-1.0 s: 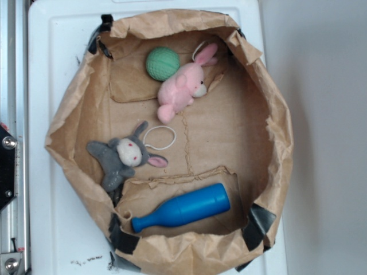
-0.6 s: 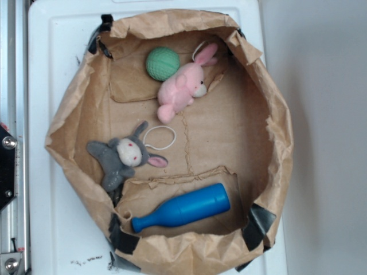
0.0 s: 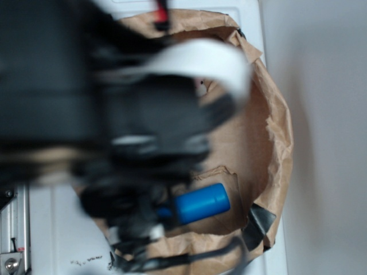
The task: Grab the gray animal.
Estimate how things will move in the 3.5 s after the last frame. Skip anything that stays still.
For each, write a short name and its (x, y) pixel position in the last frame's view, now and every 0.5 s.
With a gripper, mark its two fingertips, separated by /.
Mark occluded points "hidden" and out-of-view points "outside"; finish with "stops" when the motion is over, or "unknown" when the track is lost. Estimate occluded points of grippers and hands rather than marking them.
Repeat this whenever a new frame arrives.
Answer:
black robot gripper: (135, 186)/(143, 112) (209, 172)/(220, 112) (215, 169)/(227, 112) (165, 173)/(176, 115) (132, 175)/(143, 120) (125, 176)/(135, 126) (118, 177)/(127, 132) (112, 178)/(120, 137)

